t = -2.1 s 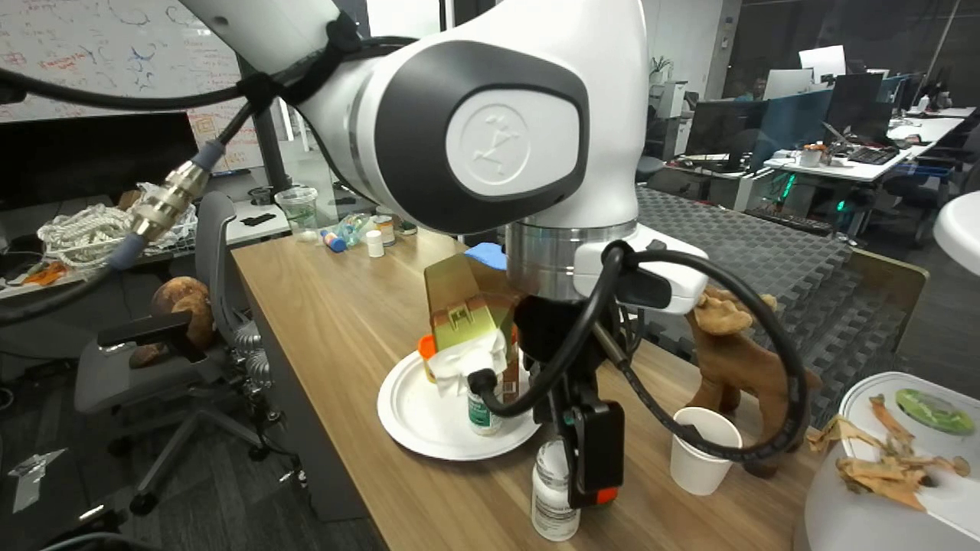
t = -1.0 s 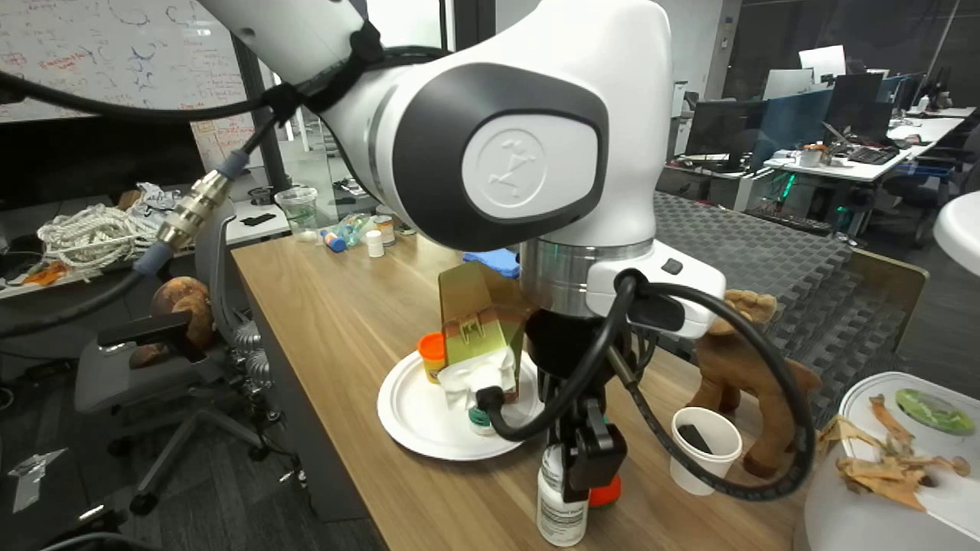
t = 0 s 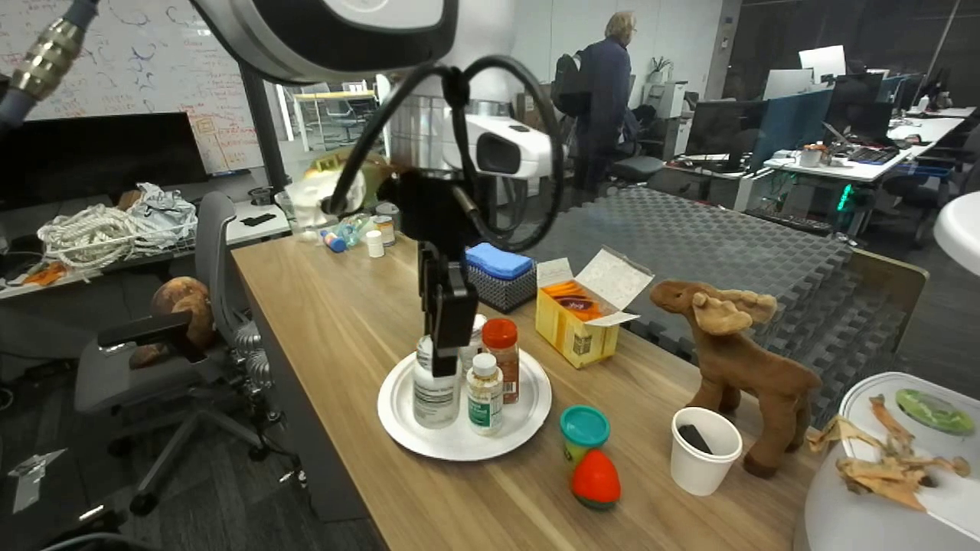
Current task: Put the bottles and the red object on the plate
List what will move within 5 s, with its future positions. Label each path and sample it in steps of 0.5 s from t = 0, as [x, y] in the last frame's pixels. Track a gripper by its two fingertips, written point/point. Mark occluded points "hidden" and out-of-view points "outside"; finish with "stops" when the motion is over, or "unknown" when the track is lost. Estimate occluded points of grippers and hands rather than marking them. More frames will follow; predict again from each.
white pill bottle: [436, 381] [392, 366] [416, 364] [432, 366] [448, 367] [454, 373] stops
gripper: [446, 374]/[437, 350] [399, 355]/[390, 337] [424, 354]/[413, 336] [440, 362]/[428, 344] [455, 358]/[443, 340] [459, 364]/[444, 340] [480, 350]/[455, 315] [521, 359]/[507, 312] [510, 416]/[520, 360] [517, 440]/[538, 388] [553, 441]/[575, 389]

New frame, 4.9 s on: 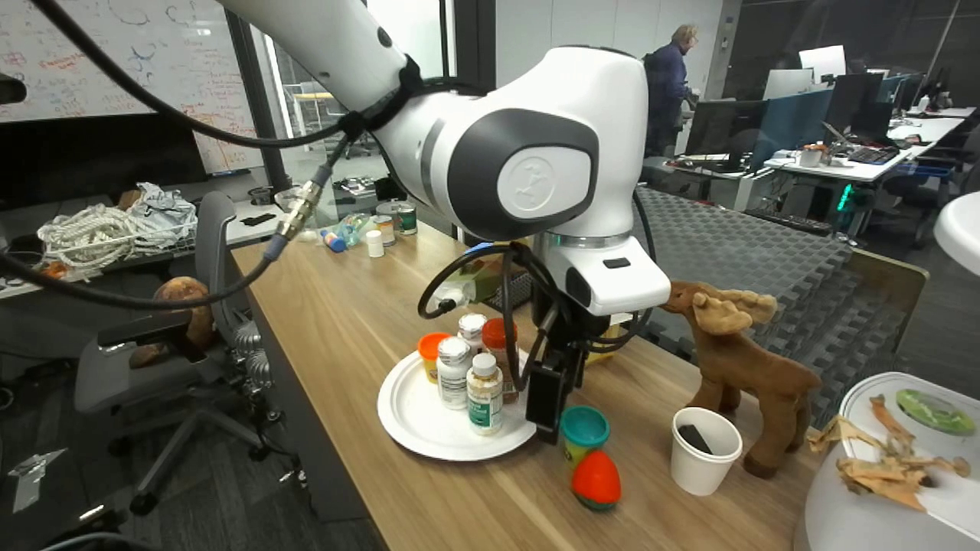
green tub with teal lid: [583, 435] [584, 435] [590, 435] [590, 422] [544, 369] [472, 373] [401, 377] [384, 381] [403, 386] [417, 379] [418, 380]
gripper: [549, 441]/[571, 389] [572, 455]/[594, 402] [590, 447]/[603, 416] [594, 433]/[606, 402] [542, 381]/[556, 349] [412, 385]/[431, 351] [371, 386]/[385, 354] [382, 394]/[391, 363] [408, 392]/[414, 363] [424, 383]/[429, 355] [423, 383]/[427, 355]

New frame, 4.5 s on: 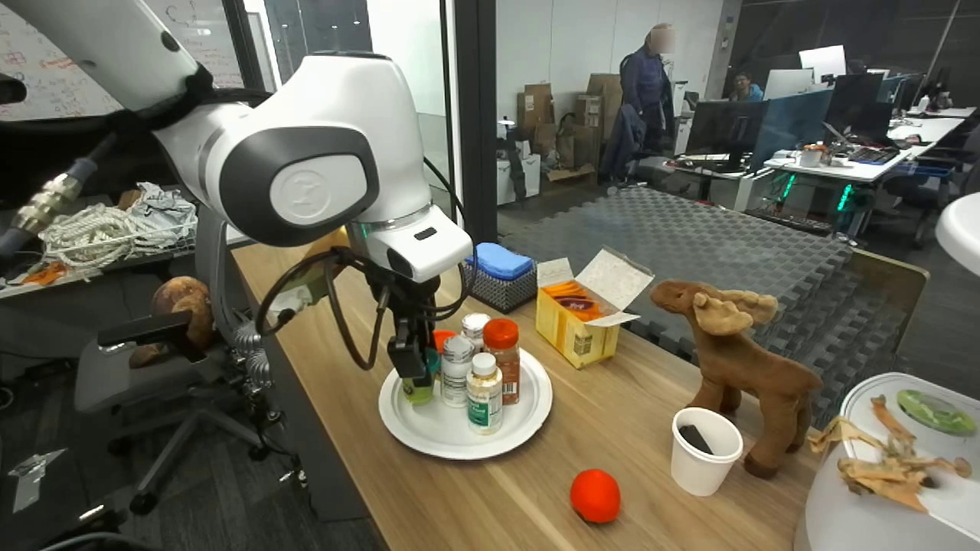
red plush strawberry: [594, 496] [594, 496] [594, 496] [594, 496] [594, 496] [594, 496] [594, 496] [594, 496] [595, 492] [581, 443] [466, 406]
gripper: [424, 383]/[429, 355] [422, 383]/[426, 354] [409, 397]/[414, 349] [433, 392]/[435, 341] [493, 417]/[495, 350] [524, 466]/[515, 398] [584, 515]/[565, 442] [601, 529]/[582, 463] [596, 520]/[586, 482] [594, 473]/[586, 434] [461, 428]/[462, 395]

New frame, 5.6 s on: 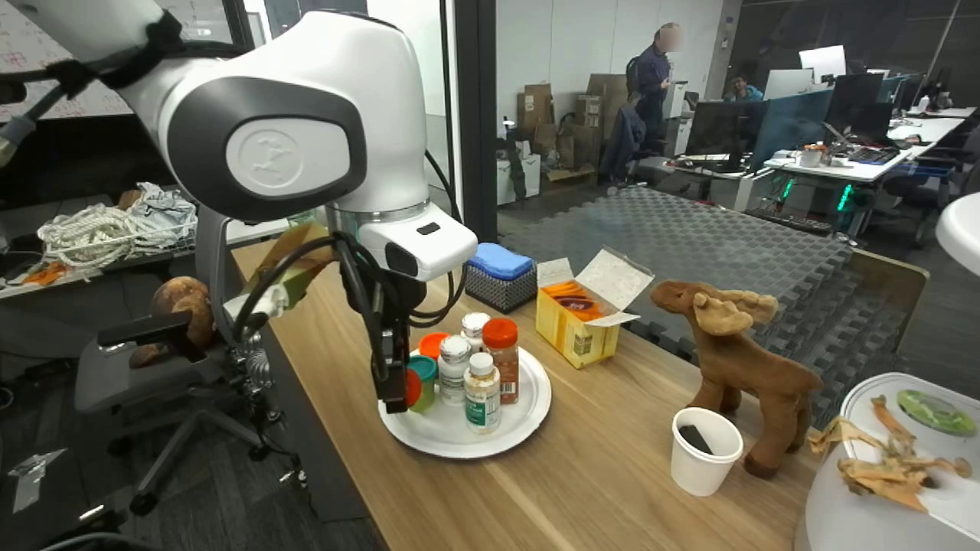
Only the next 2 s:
red plush strawberry: [400, 387] [414, 393] [429, 399] [429, 410] [430, 410]
gripper: [398, 409]/[399, 380] [408, 415]/[406, 387] [429, 416]/[425, 389] [434, 429]/[428, 382] [441, 408]/[434, 349]

